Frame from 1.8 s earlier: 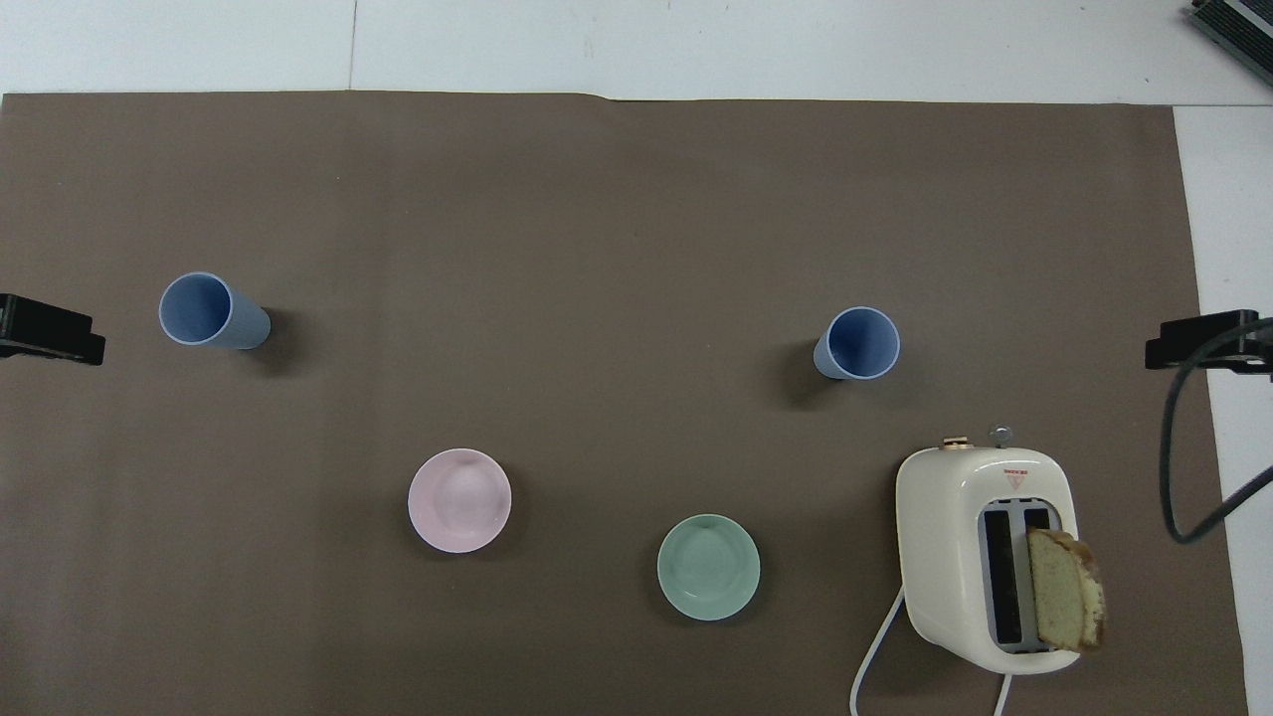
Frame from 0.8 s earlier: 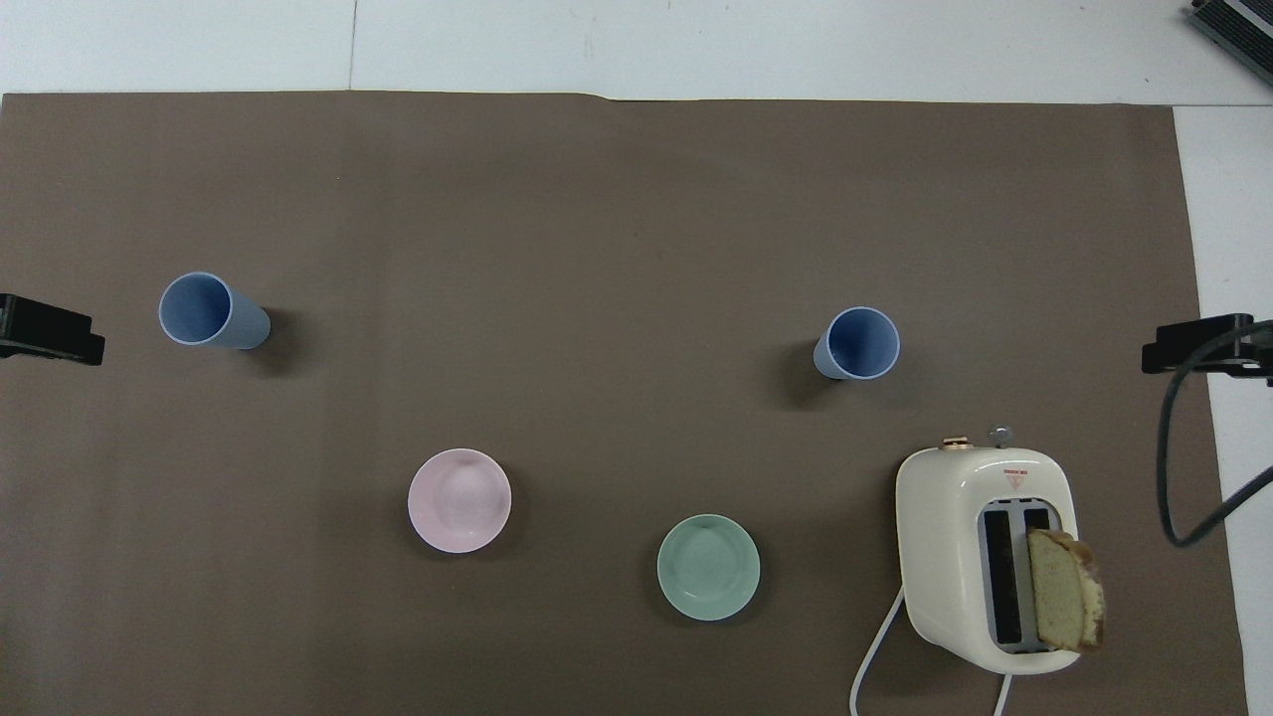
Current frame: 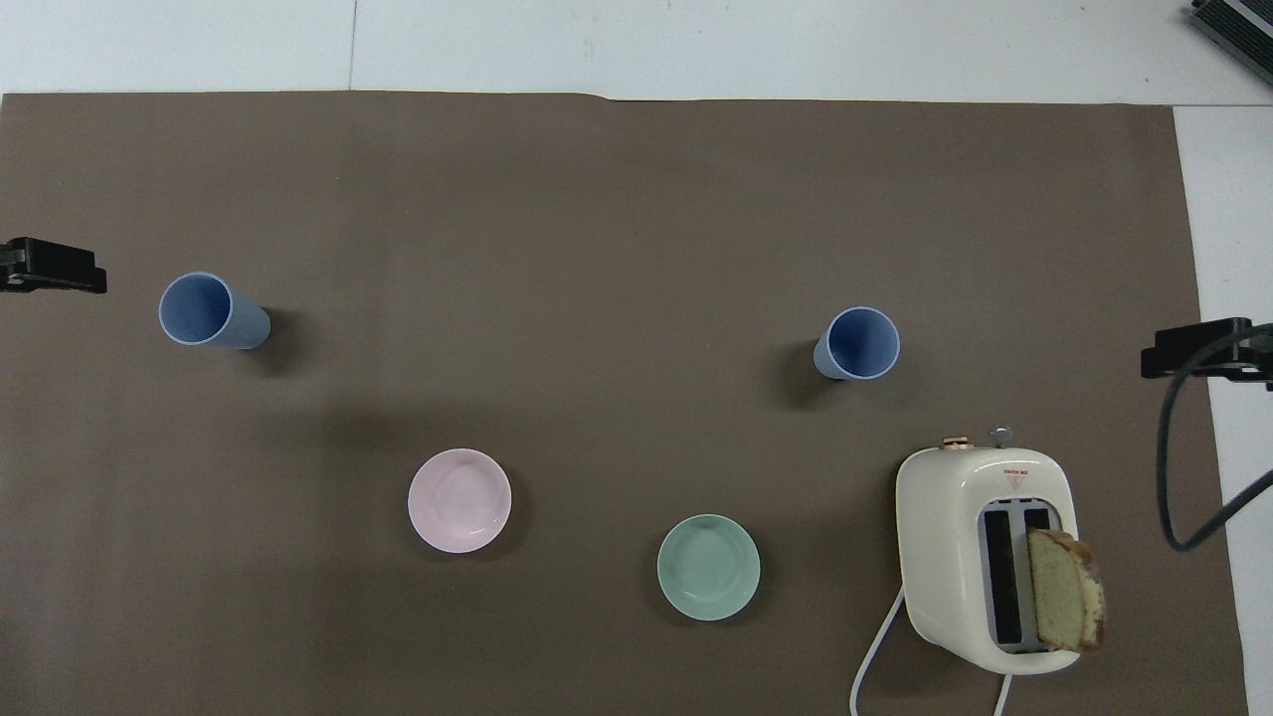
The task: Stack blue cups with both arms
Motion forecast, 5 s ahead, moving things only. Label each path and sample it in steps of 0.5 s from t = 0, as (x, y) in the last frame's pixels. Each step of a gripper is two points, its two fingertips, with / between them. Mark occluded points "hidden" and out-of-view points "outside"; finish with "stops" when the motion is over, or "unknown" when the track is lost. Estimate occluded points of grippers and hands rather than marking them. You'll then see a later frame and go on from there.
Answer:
blue cup: (211, 312) (211, 312) (211, 312) (211, 312) (211, 312) (212, 320) (211, 323) (209, 302) (353, 302) (476, 306) (529, 310)
robot's left gripper: (86, 278)/outside (122, 260)/(29, 271) (156, 282)/(71, 294) (172, 307)/(91, 319) (186, 319)/(107, 331) (166, 325)/(147, 328) (162, 323)/(157, 323) (146, 304)/(142, 305) (314, 304)/(310, 305) (438, 311)/(434, 312) (496, 316)/(492, 317)

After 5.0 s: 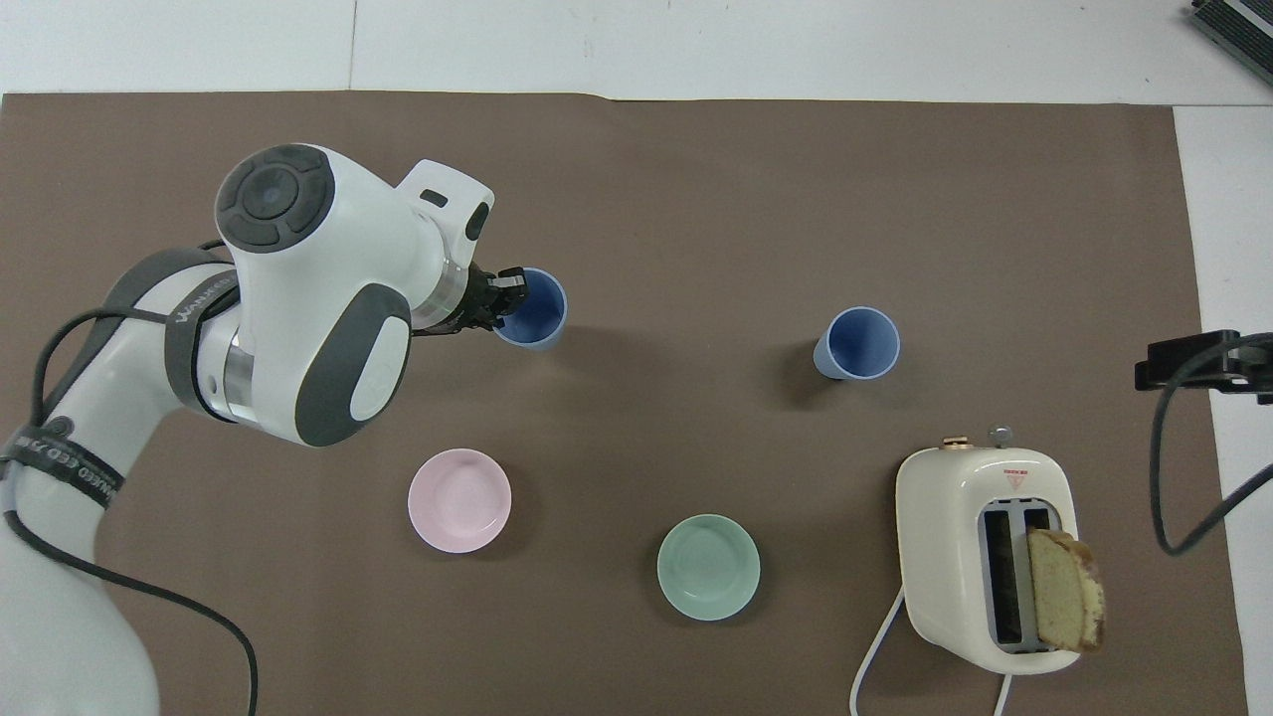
blue cup: (527, 308) (548, 326) (560, 339) stops
blue cup: (857, 344) (857, 344) (857, 344) (857, 344) (857, 344) (857, 344) (857, 344) (860, 341) (862, 320) (817, 310) (703, 309)
robot's left gripper: (493, 314)/(489, 316) (526, 337)/(522, 338) (530, 341)/(523, 343) (553, 336)/(489, 357) (477, 314)/(394, 339) (301, 296)/(202, 310) (184, 297)/(77, 305) (108, 320)/outside (94, 336)/outside stops
robot's right gripper: (1260, 389)/(1145, 377) (1259, 391)/(1145, 378) (1260, 391)/(1145, 378) (1190, 362)/(1082, 355) (1011, 306)/(923, 311) (941, 332)/(867, 341) (923, 346)/(862, 352) (892, 345)/(887, 346) (899, 318)/(895, 318) (869, 308)/(864, 308) (750, 319)/(745, 319)

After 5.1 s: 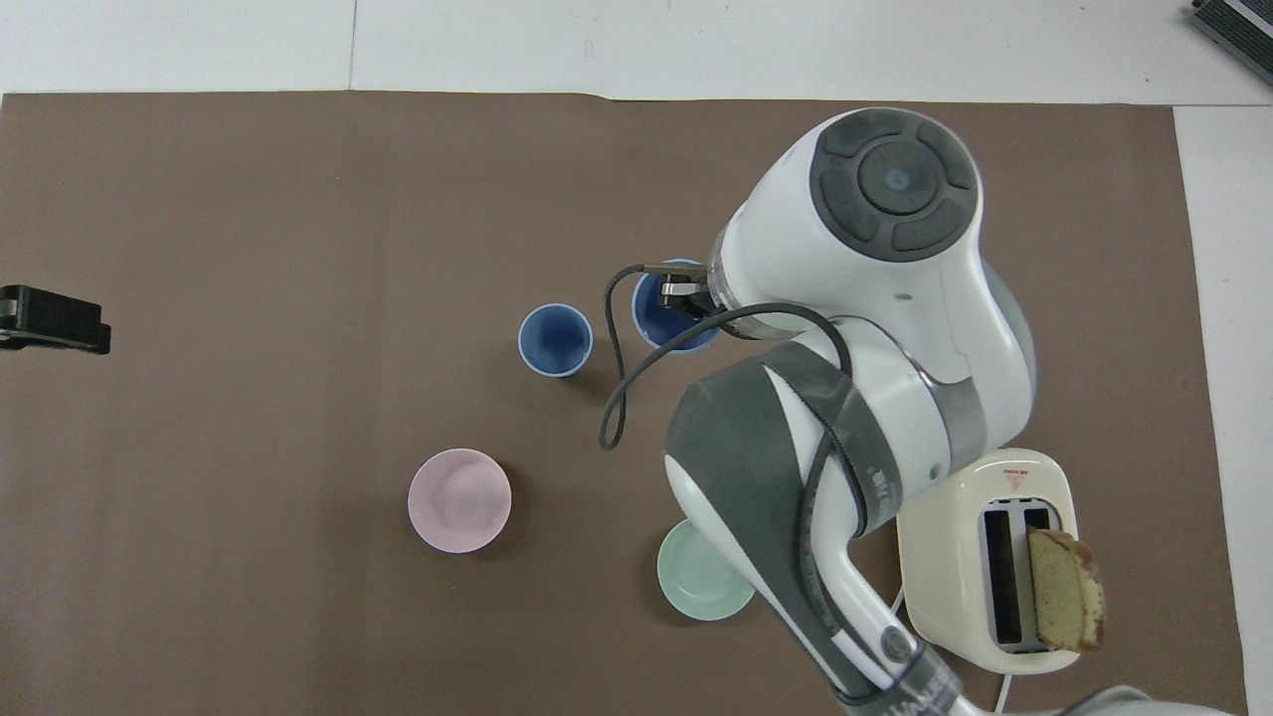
blue cup: (676, 308) (578, 304) (551, 310) (543, 317) (539, 320) (539, 319) (539, 316) (543, 322) (546, 327) (551, 334) (553, 338)
robot's right gripper: (726, 317)/(721, 316) (623, 312)/(619, 311) (595, 315)/(590, 314) (584, 321)/(580, 320) (586, 327)/(581, 326) (585, 327)/(581, 327) (583, 320)/(579, 320) (586, 323)/(582, 323) (590, 329)/(586, 329) (592, 335)/(581, 332) (627, 327)/(568, 315)

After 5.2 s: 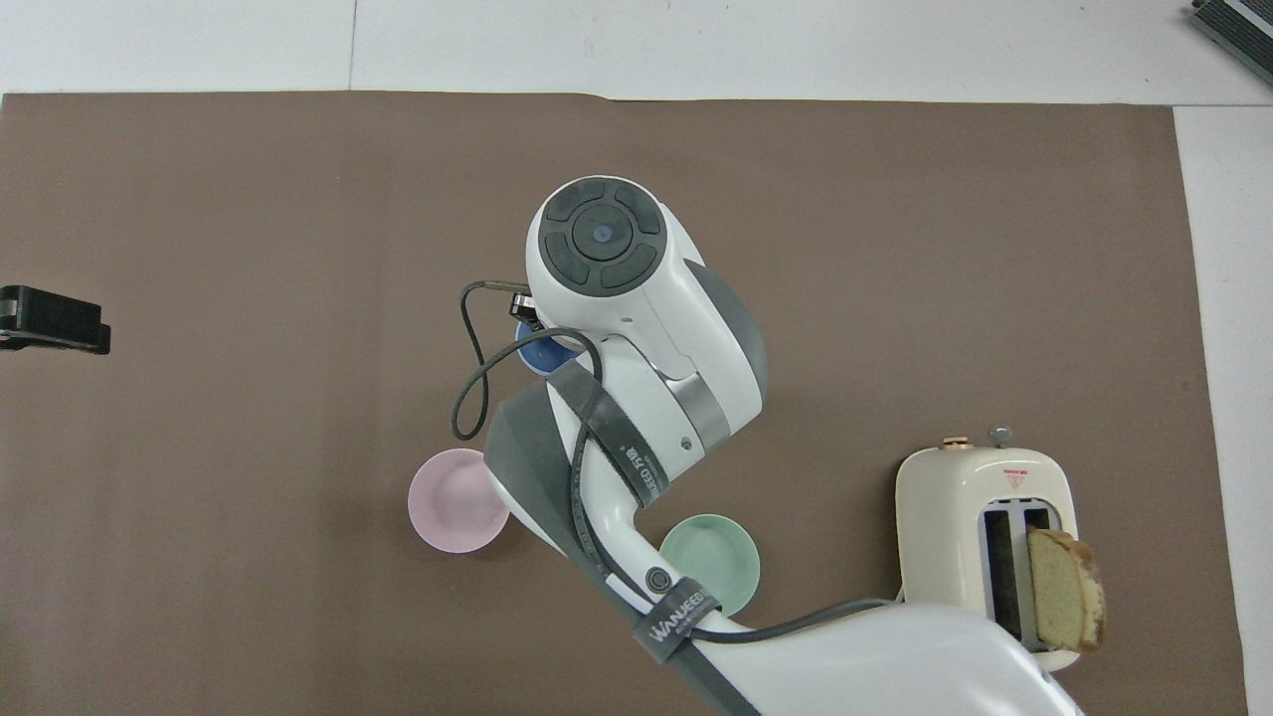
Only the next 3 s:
robot's right gripper: (672, 298)/(590, 283) (845, 243)/(750, 228) (1052, 252)/(942, 232) (1213, 297)/(1092, 271) (1247, 351)/(1125, 326) outside/(1153, 337) (1271, 356)/(1148, 340)

